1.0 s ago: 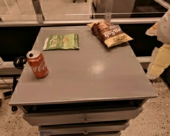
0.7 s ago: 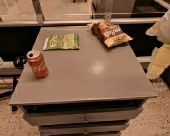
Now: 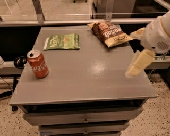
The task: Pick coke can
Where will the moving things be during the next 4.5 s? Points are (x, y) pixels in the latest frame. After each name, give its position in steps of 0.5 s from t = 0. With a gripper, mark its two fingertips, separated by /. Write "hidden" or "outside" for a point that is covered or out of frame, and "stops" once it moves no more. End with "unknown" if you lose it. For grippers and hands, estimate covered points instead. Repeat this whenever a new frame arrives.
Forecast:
red Coca-Cola can: (37, 64) (37, 64) (37, 64) (37, 64) (37, 64) (37, 64) (37, 64) (37, 64) (37, 64) (39, 61)
robot gripper: (127, 75)/(130, 35) (102, 75)/(109, 39) (76, 74)/(88, 42) (56, 77)/(71, 46) (45, 78)/(61, 46) (43, 80)/(58, 47) (39, 79)/(54, 48) (34, 77)/(48, 49) (32, 70)/(39, 55) (34, 67)/(42, 53)

